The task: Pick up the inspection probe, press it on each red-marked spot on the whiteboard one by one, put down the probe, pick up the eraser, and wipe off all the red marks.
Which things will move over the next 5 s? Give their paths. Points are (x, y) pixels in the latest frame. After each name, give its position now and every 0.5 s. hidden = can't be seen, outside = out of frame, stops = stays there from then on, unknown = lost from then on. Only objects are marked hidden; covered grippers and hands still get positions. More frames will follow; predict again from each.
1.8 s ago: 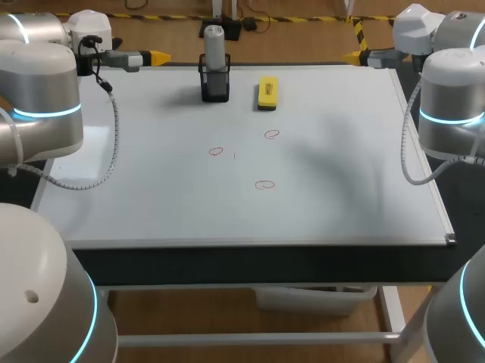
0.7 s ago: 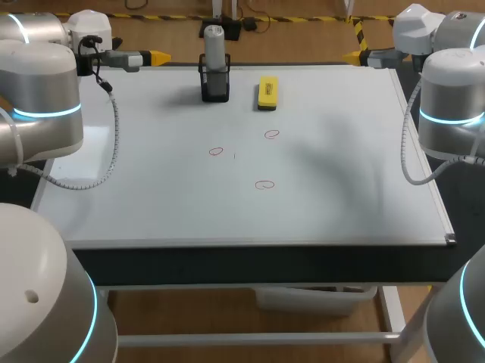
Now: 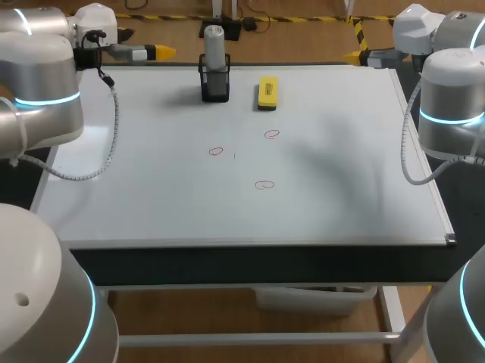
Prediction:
robot's left gripper: (151, 40) (160, 36) (169, 39) (184, 45) (200, 46) (209, 42) (221, 41) (226, 41) (227, 41) (228, 41) (226, 37)

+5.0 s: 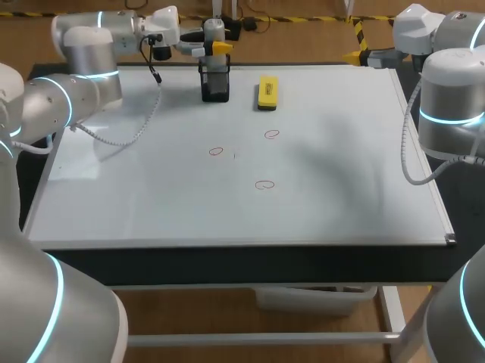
gray cylindrical inspection probe: (216, 56) (213, 46) (210, 35) (200, 30) (187, 28) (174, 26) (158, 31) (144, 39) (135, 45) (130, 48) (129, 49)
robot's left gripper: (226, 37) (222, 26) (219, 15) (217, 3) outside (187, 1) (168, 10) (152, 18) (142, 26) (138, 28) (137, 28)

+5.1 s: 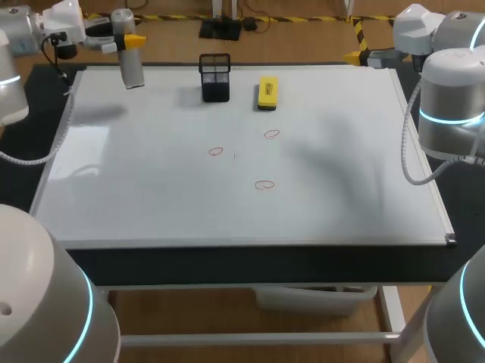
robot's right gripper: (369, 39) (366, 37) (367, 30) (357, 29) (349, 28) (339, 31) (329, 39) (320, 42) (315, 45) (313, 45) (307, 48)

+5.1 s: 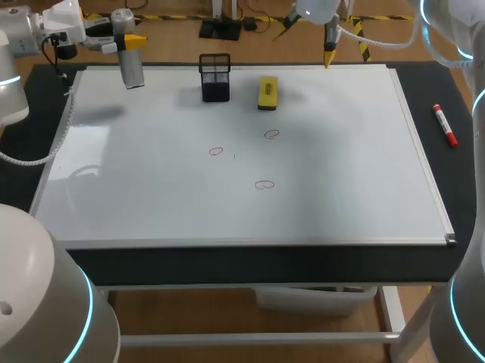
robot's right gripper: (304, 50) (289, 62) (284, 67) (277, 72) (275, 76) (274, 80) (273, 82) (272, 84) (271, 86) stops

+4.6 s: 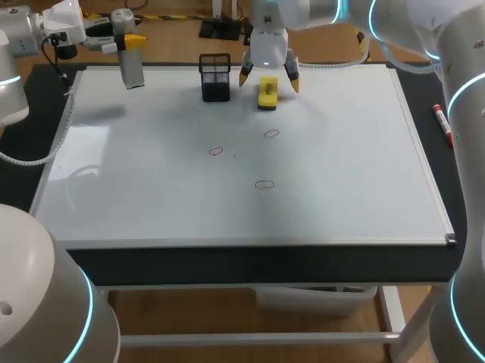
yellow whiteboard eraser: (268, 93) (268, 92) (269, 91) (273, 90) (286, 85) (300, 89) (316, 95) (334, 102) (346, 106) (352, 108) (354, 106)
robot's right gripper: (271, 87) (272, 89) (272, 90) (276, 87) (291, 82) (304, 84) (321, 92) (341, 99) (354, 104) (359, 105) (361, 103)

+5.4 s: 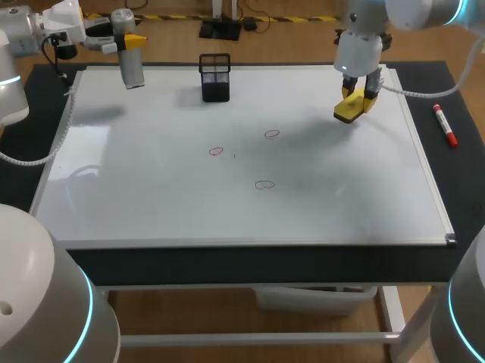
gray cylindrical inspection probe: (129, 49) (129, 49) (134, 53) (156, 69) (173, 87) (186, 100) (199, 109) (208, 115) (211, 116) stops
robot's left gripper: (137, 28) (137, 28) (142, 32) (164, 47) (184, 64) (197, 83) (210, 94) (218, 98) (222, 98) stops

